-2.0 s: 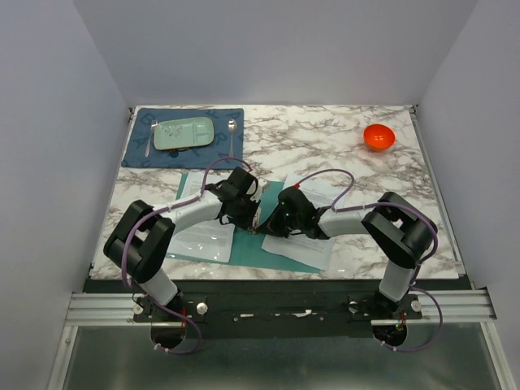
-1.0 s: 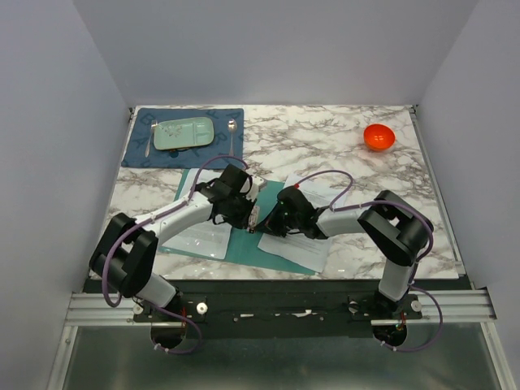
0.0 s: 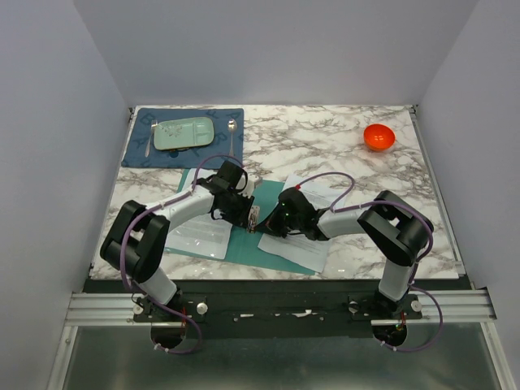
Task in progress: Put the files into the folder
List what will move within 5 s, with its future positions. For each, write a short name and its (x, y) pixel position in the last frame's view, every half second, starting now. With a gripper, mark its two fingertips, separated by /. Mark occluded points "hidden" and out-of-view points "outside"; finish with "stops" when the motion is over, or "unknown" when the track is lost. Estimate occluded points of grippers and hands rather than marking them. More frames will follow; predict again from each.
robot's left gripper: (244, 225)/(247, 227) (245, 226)/(248, 228) (247, 227)/(248, 228) (248, 227)/(248, 227) (249, 228)/(249, 228) (259, 227)/(259, 227) (248, 222)/(248, 222) (244, 223)/(245, 223) (244, 224)/(245, 225) (244, 226)/(246, 227) (247, 228)/(247, 228)

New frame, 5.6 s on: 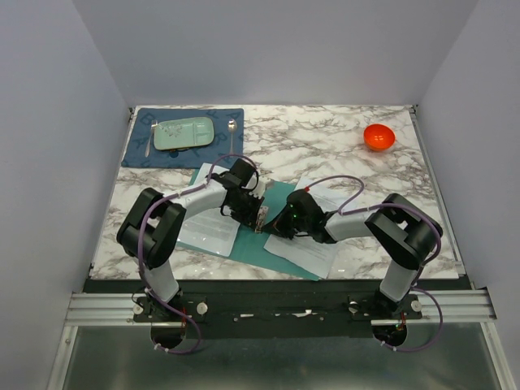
robot's left gripper: (256, 230)/(256, 230) (261, 234)/(261, 234) (249, 208)/(249, 208) (224, 210)/(224, 210) (215, 213)/(215, 213) (215, 215)/(215, 215) (212, 220)/(212, 220) (207, 220)/(207, 220) (198, 204)/(205, 210) (194, 198)/(203, 205) (195, 199)/(204, 205)
robot's right gripper: (266, 229)/(266, 229) (266, 228)/(266, 228) (268, 226)/(268, 226) (274, 225)/(274, 225) (261, 222)/(261, 222) (252, 230)/(252, 230) (245, 222)/(245, 222) (249, 200)/(249, 200) (257, 187)/(272, 194) (313, 216)/(334, 226) (332, 239)/(349, 248)

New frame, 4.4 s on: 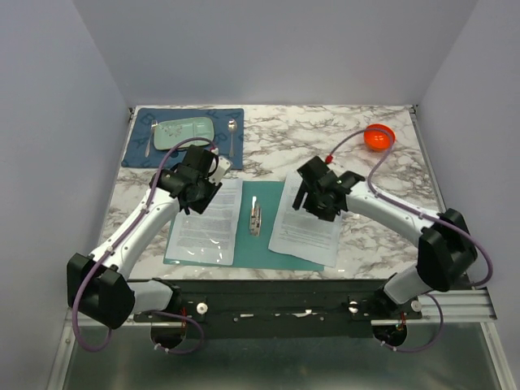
white printed paper sheets: (309, 219) (309, 219) (304, 215) (304, 216) (303, 215) (303, 215) (299, 214) (299, 214) (299, 216) (294, 220) (288, 222)
robot's right gripper: (298, 207)/(319, 216) (333, 236)/(351, 246) (330, 240)/(332, 241) (330, 241)/(330, 241) (327, 240)/(327, 240) (324, 238)/(340, 244) (322, 235)/(326, 237) (323, 235)/(323, 235) (326, 236)/(326, 236) (319, 239)/(319, 239) (320, 235)/(320, 235)

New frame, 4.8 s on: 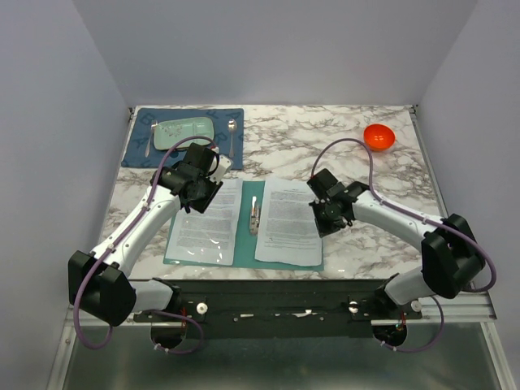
robot's left gripper: (195, 200)/(204, 206) (195, 200)/(204, 206) (195, 200)/(204, 206) (195, 200)/(204, 206) (195, 200)/(204, 206) (192, 198)/(206, 207) (201, 188)/(221, 200) (202, 193)/(215, 200) (195, 199)/(207, 206) stops
robot's right gripper: (321, 235)/(321, 235) (319, 235)/(319, 235) (320, 230)/(320, 230) (316, 234)/(316, 234) (312, 235)/(321, 232) (308, 220)/(311, 219) (272, 202)/(275, 202) (247, 186)/(258, 188) (244, 187)/(252, 188) (246, 191)/(257, 194) (245, 191)/(255, 194)

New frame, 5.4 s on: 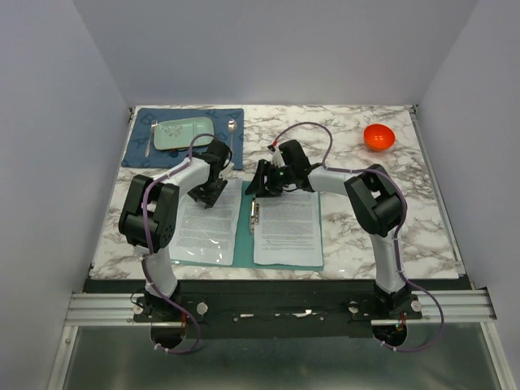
robot's left gripper: (195, 200)/(206, 207) (195, 200)/(206, 207) (195, 200)/(206, 207) (195, 200)/(206, 207) (194, 200)/(205, 206) (192, 199)/(204, 206) (194, 171)/(219, 182) (223, 166)/(246, 177) (227, 170)/(251, 181) (233, 183)/(255, 193) (237, 185)/(259, 194)
robot's right gripper: (246, 194)/(255, 196) (244, 194)/(252, 197) (243, 195)/(250, 198) (243, 196)/(249, 199) (241, 204)/(246, 207) (241, 207)/(245, 209) (252, 195)/(252, 195) (273, 199)/(273, 199) (267, 202)/(267, 202) (253, 205)/(253, 205) (246, 208)/(246, 208)

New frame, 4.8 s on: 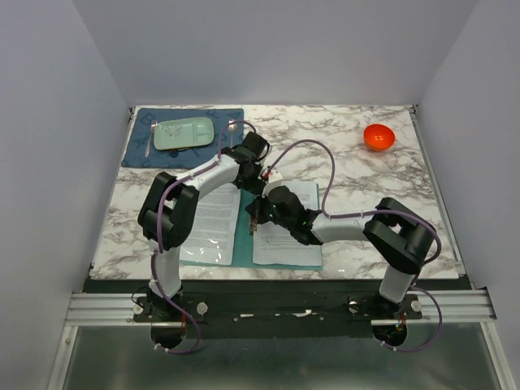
robot's right gripper: (246, 208)/(246, 208) (245, 208)/(245, 208) (243, 208)/(243, 208) (241, 212)/(241, 212) (244, 217)/(244, 217) (244, 220)/(244, 220) (245, 222)/(245, 222) (245, 225)/(245, 225) (246, 230)/(246, 230) (244, 231)/(244, 231) (237, 225)/(237, 225)

